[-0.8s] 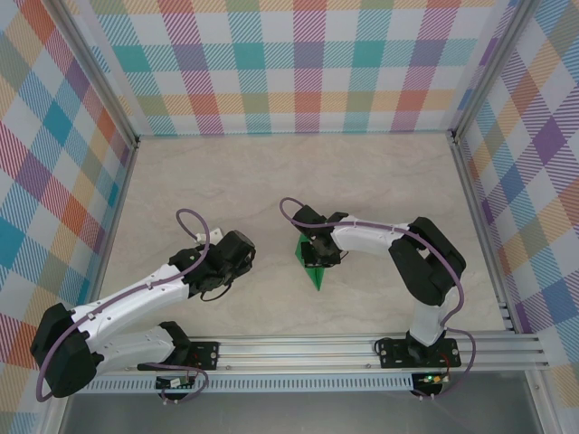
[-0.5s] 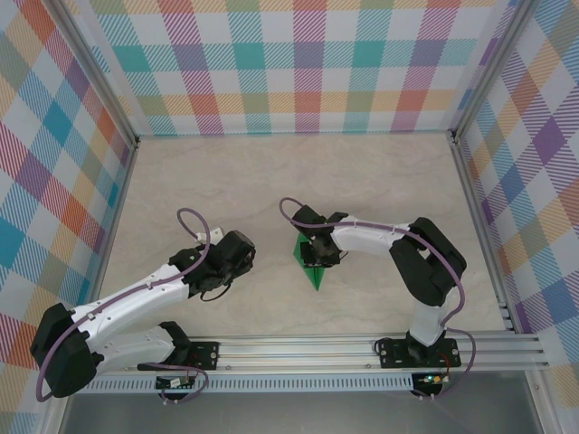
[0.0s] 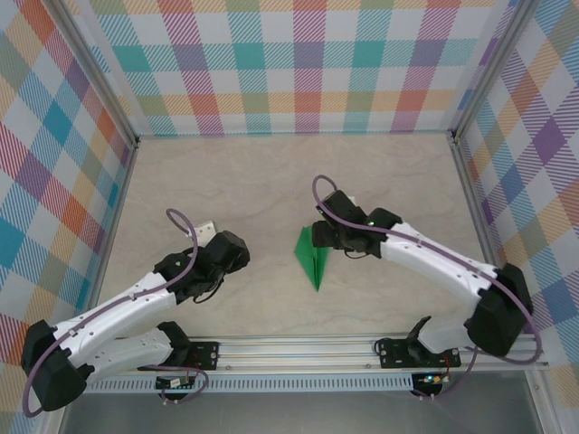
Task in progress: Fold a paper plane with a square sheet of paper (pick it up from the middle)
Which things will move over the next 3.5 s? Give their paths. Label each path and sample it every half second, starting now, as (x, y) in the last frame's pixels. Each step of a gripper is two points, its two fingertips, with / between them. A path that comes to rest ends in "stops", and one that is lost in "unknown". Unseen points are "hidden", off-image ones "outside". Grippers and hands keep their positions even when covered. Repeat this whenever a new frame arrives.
robot's left gripper: (211, 258)/(238, 248) (176, 247)/(211, 236) (156, 239)/(188, 225) (173, 221)/(205, 215) (175, 220)/(206, 215) stops
robot's right gripper: (320, 235)/(345, 235) (391, 231)/(423, 235) (385, 216)/(414, 217) (382, 209)/(412, 208) (387, 206)/(418, 208) stops

